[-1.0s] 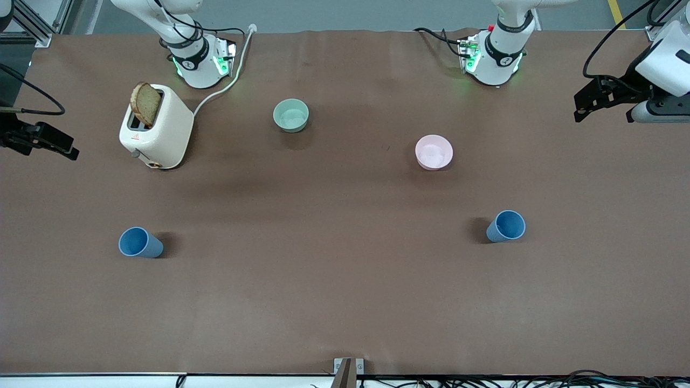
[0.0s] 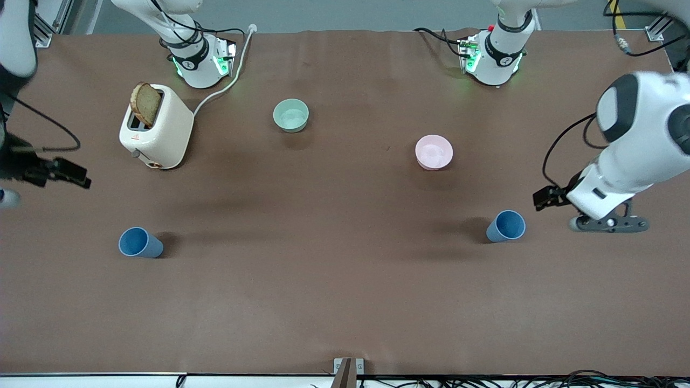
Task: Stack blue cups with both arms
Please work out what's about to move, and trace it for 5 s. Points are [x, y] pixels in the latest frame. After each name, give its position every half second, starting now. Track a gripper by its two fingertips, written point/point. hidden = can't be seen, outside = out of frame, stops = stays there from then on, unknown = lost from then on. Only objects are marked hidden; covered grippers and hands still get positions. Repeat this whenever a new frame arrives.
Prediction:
blue cup: [140, 242] [140, 242] [140, 242] [140, 242] [144, 240] [151, 234] [214, 218] [276, 205] [339, 193] [350, 193] [351, 195]
blue cup: [506, 226] [506, 226] [506, 226] [460, 224] [394, 214] [357, 205] [351, 204] stops
robot's left gripper: [539, 208]/[577, 209] [513, 224]/[542, 225] [512, 227]/[521, 227] [477, 230]/[479, 230] [378, 200]/[380, 200] [360, 203]/[364, 201] [382, 214]/[407, 202] [502, 183]/[544, 169] [572, 144]/[622, 138] [572, 139]/[623, 139] [587, 137]/[638, 139]
robot's right gripper: [47, 183]/[87, 185] [89, 238]/[123, 236] [103, 247]/[134, 244] [120, 248]/[139, 246] [124, 244]/[125, 244] [127, 238]/[128, 238] [229, 201]/[230, 202] [319, 170]/[320, 170] [328, 189]/[329, 190] [334, 192]/[335, 192] [335, 192]/[336, 192]

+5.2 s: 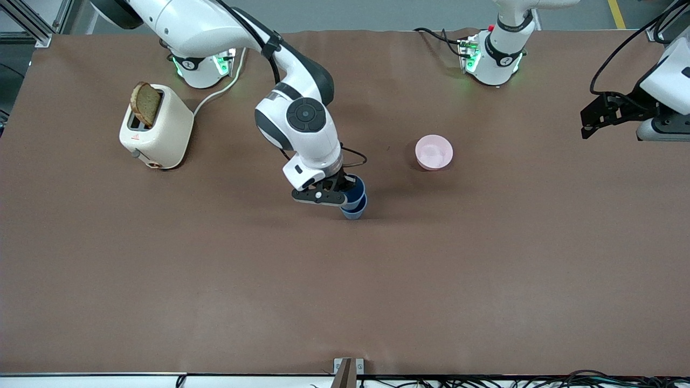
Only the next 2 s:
robot's right gripper: [334, 193]/[338, 193] [321, 193]/[348, 196] [169, 175]/[208, 190] [25, 156]/[71, 163] [14, 153]/[59, 158]

